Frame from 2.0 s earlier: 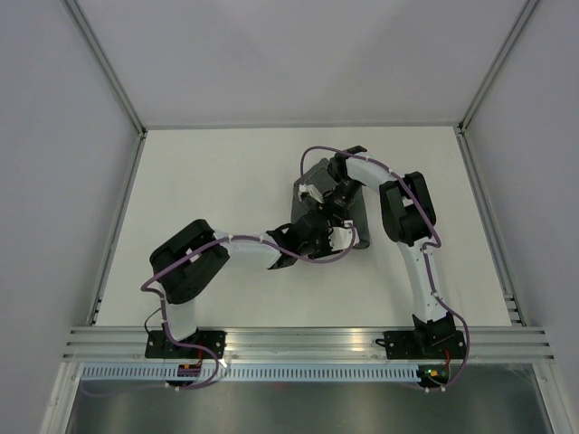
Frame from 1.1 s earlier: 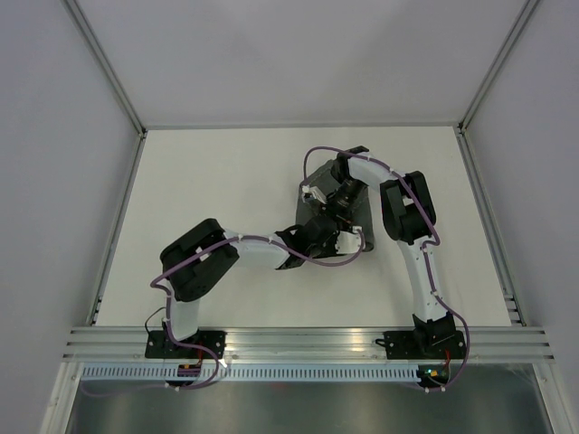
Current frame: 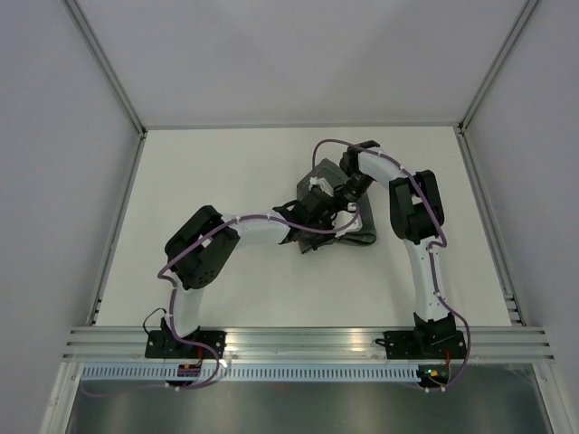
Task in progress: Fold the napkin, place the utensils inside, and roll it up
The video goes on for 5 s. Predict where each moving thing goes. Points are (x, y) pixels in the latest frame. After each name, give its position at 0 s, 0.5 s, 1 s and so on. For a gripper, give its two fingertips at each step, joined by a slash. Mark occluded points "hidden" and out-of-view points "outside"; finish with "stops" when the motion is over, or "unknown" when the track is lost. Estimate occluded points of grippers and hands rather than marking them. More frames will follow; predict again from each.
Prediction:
robot's left gripper: (331, 240)/(332, 242) (331, 239)/(332, 241) (331, 238)/(331, 239) (329, 239)/(330, 240) (327, 240)/(328, 240) (327, 240)/(328, 240) (326, 240)/(327, 240) (325, 238)/(328, 238) (320, 217)/(325, 217) (288, 191)/(296, 192) (305, 211)/(315, 219)
robot's right gripper: (338, 239)/(339, 233) (350, 219)/(352, 211) (361, 224)/(365, 210) (354, 231)/(359, 214) (343, 244)/(344, 222) (336, 240)/(335, 221) (334, 239)/(333, 230) (333, 237)/(332, 232) (334, 238)/(333, 235) (336, 240)/(335, 238) (339, 242)/(338, 240)

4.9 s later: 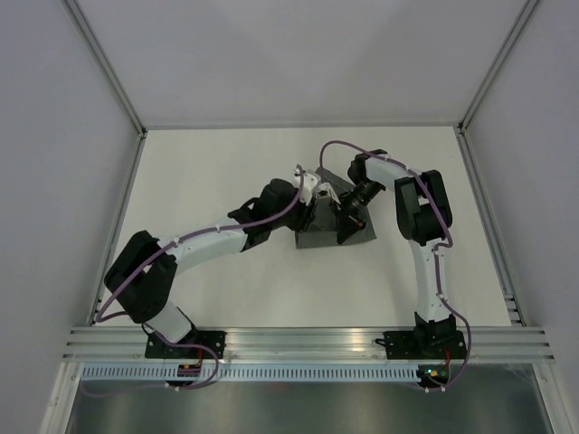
dark grey napkin: (332, 212) (332, 212) (335, 212) (337, 212) (337, 212) (338, 211) (342, 214) (345, 216) (344, 220) (342, 224) (340, 226)
robot's left gripper: (302, 208)/(312, 216) (327, 234)/(333, 247) (332, 236)/(336, 249) (329, 232)/(333, 245) (331, 234)/(334, 244) (335, 238)/(336, 243) (341, 242)/(341, 246) (343, 244)/(344, 248) (342, 246)/(343, 248) (340, 251)/(342, 253) (339, 254)/(341, 255)
robot's right gripper: (339, 242)/(338, 240) (339, 242)/(339, 240) (339, 241)/(339, 240) (339, 241)/(339, 240) (339, 241)/(339, 240) (341, 242)/(341, 240) (347, 232)/(349, 225) (358, 202)/(363, 192) (375, 220)/(381, 206) (356, 257)/(357, 238) (350, 259)/(350, 241)

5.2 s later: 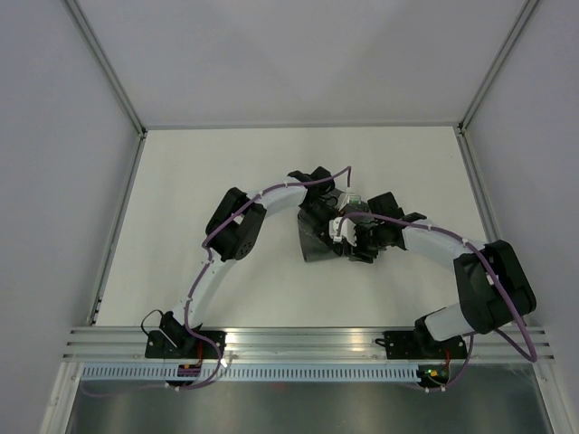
dark grey napkin: (340, 226) (338, 227) (339, 225) (332, 217) (333, 218) (335, 220) (335, 221) (336, 221) (336, 221) (340, 221) (343, 222)
robot's left gripper: (339, 254)/(341, 255) (337, 255)/(339, 255) (330, 246)/(334, 247) (318, 235)/(325, 237) (312, 230)/(320, 233) (303, 204)/(312, 210) (335, 235)/(341, 249) (335, 238)/(338, 252) (336, 240)/(337, 249) (338, 241)/(339, 248) (344, 243)/(345, 250)
robot's right gripper: (350, 259)/(349, 245) (347, 255)/(347, 250) (346, 252)/(346, 249) (339, 243)/(339, 241) (340, 244)/(340, 242) (343, 247)/(342, 246) (343, 246)/(342, 246) (343, 246)/(343, 246) (343, 246)/(342, 246) (344, 246)/(344, 244) (349, 224)/(352, 218)

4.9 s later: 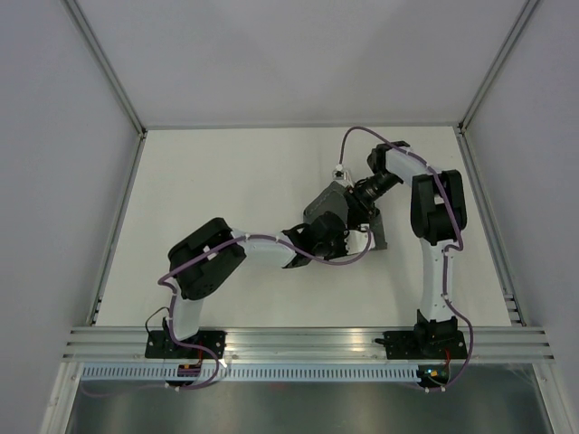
dark grey napkin: (343, 222) (344, 222) (341, 227) (339, 232) (335, 231) (333, 230) (335, 232) (336, 233) (337, 233) stops
robot's left gripper: (344, 243)/(345, 250) (342, 240)/(344, 247) (339, 243)/(341, 246) (338, 252)/(339, 253) (333, 248)/(336, 250) (314, 228)/(325, 233) (304, 200)/(310, 204) (317, 220)/(329, 237) (331, 236)/(337, 260) (338, 245)/(339, 253) (342, 247)/(343, 253)
robot's right gripper: (347, 231)/(349, 225) (367, 201)/(373, 194) (357, 252)/(361, 232) (345, 257)/(346, 245) (342, 251)/(342, 247) (336, 245)/(336, 241) (340, 248)/(340, 245) (340, 248)/(340, 246) (341, 250)/(341, 248) (342, 250)/(342, 249) (347, 244)/(348, 239)

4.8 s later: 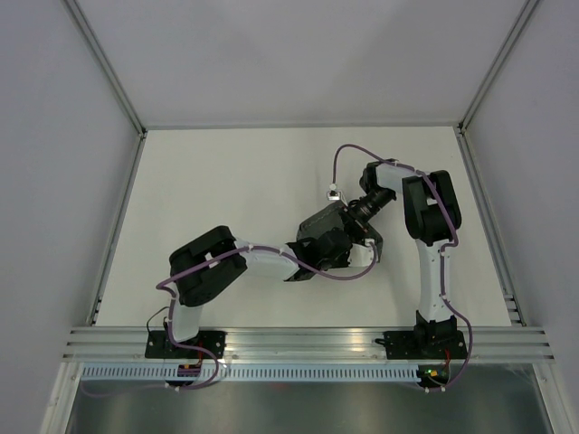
robot's left gripper: (339, 246)/(341, 254) (344, 247)/(345, 253) (349, 245)/(351, 250) (347, 249)/(349, 251) (347, 254)/(349, 256) (341, 252)/(348, 255) (333, 240)/(343, 243) (314, 220)/(326, 225) (296, 221)/(311, 233) (332, 236)/(341, 255) (338, 240)/(342, 256)
robot's right gripper: (344, 250)/(344, 248) (354, 222)/(357, 216) (385, 204)/(392, 193) (360, 258)/(363, 239) (350, 260)/(351, 245) (350, 256)/(351, 249) (347, 253)/(347, 247) stops

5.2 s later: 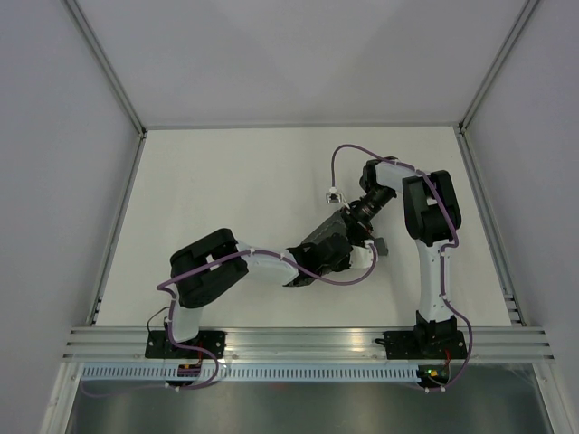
robot's left gripper: (339, 247)/(341, 252) (341, 249)/(342, 254) (343, 251)/(344, 256) (346, 246)/(347, 250) (346, 247)/(347, 249) (343, 252)/(346, 255) (340, 249)/(345, 254) (320, 226)/(330, 232) (297, 212)/(311, 219) (326, 230)/(338, 248) (338, 236)/(344, 257)
robot's right gripper: (347, 251)/(347, 249) (348, 250)/(348, 245) (357, 221)/(359, 215) (377, 229)/(380, 220) (357, 255)/(360, 236) (349, 258)/(350, 242) (349, 254)/(349, 247) (346, 252)/(346, 246) (347, 249)/(346, 244) stops

